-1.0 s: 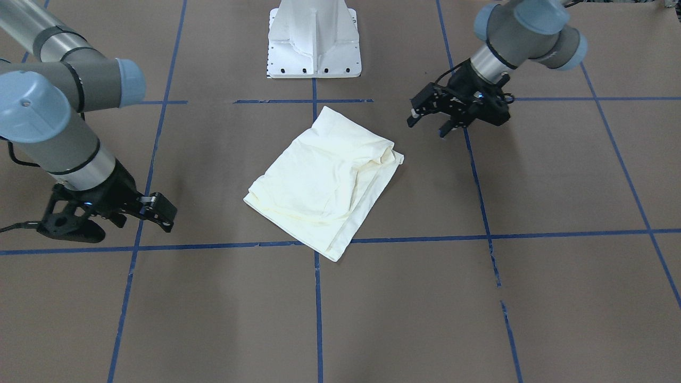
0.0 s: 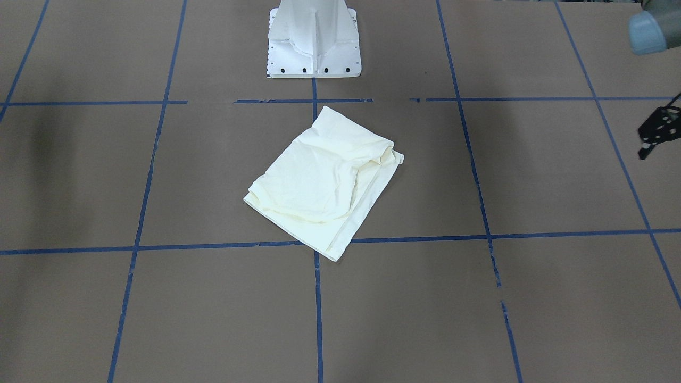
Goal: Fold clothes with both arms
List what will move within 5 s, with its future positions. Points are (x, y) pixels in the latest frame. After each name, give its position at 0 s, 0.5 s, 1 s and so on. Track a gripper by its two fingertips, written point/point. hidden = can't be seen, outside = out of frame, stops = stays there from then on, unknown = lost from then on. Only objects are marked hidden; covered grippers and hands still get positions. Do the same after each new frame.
robot's left gripper: outside/(644, 158) outside outside outside outside outside outside outside outside outside outside

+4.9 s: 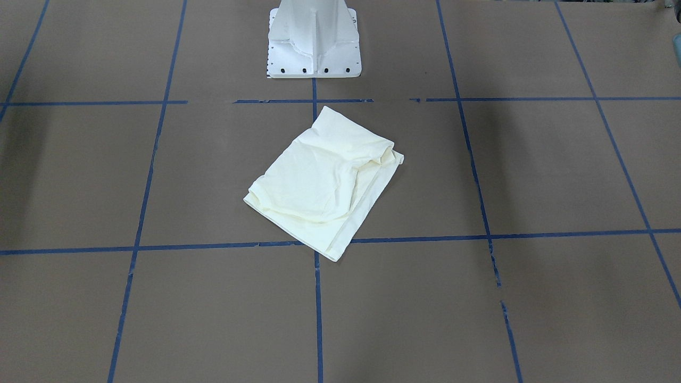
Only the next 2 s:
robot's left gripper: outside outside/(676, 157) outside/(676, 138) outside outside

